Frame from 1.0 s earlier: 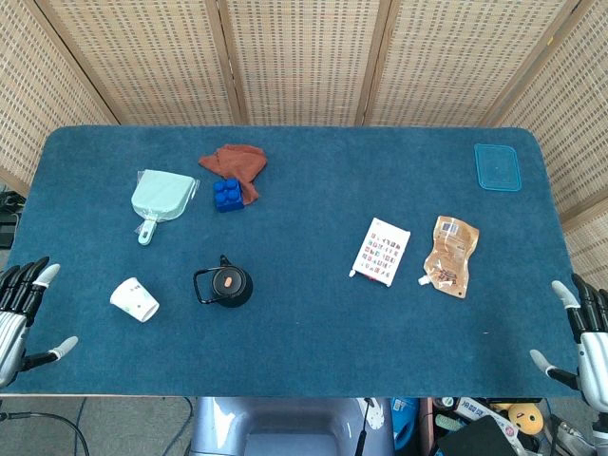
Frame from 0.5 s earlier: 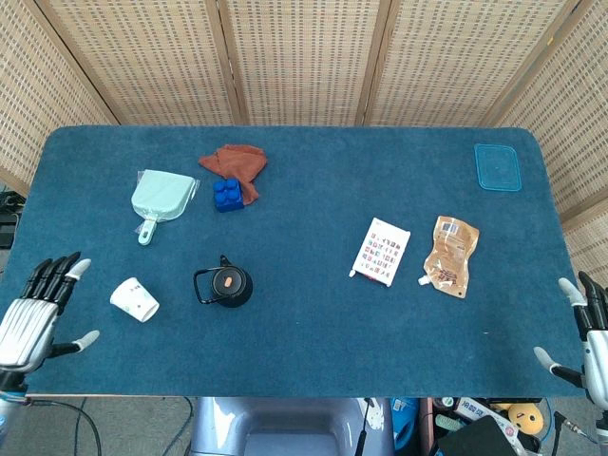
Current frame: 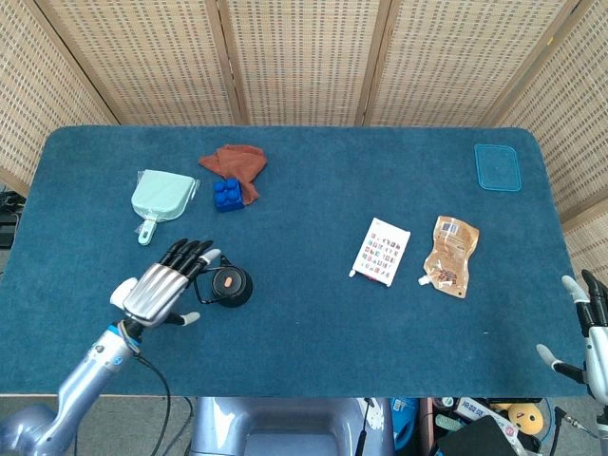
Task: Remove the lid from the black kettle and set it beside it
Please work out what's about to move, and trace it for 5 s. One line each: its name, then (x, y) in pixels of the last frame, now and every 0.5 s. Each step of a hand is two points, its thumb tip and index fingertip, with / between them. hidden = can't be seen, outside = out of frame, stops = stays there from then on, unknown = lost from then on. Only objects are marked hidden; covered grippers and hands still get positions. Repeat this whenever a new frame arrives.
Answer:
black kettle lid: (228, 282) (227, 282) (223, 279) (214, 276) stops
black kettle: (227, 284) (226, 283) (222, 280) (215, 276) stops
left robot hand: (198, 315)/(219, 252) (226, 309)/(248, 249) (204, 294)/(217, 231) (174, 272)/(182, 208) (177, 277)/(185, 217) (195, 281)/(199, 252) (208, 282)/(209, 260) (215, 278)/(212, 267) stops

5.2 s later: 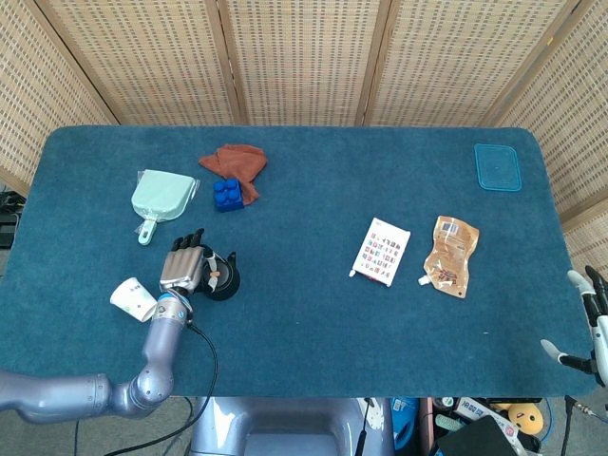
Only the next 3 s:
black kettle lid: (216, 274) (216, 275) (210, 267) (178, 250) (153, 254) (168, 264) (166, 265)
left robot hand: (215, 277)/(214, 269) (215, 279)/(213, 271) (211, 272)/(209, 262) (178, 257)/(175, 247) (153, 259)/(150, 249) (167, 264)/(161, 235) (124, 270)/(107, 205)
right robot hand: (542, 341)/(569, 272) (541, 341)/(569, 272) (540, 341)/(567, 272) (538, 343)/(563, 274) (533, 344)/(555, 275) stops

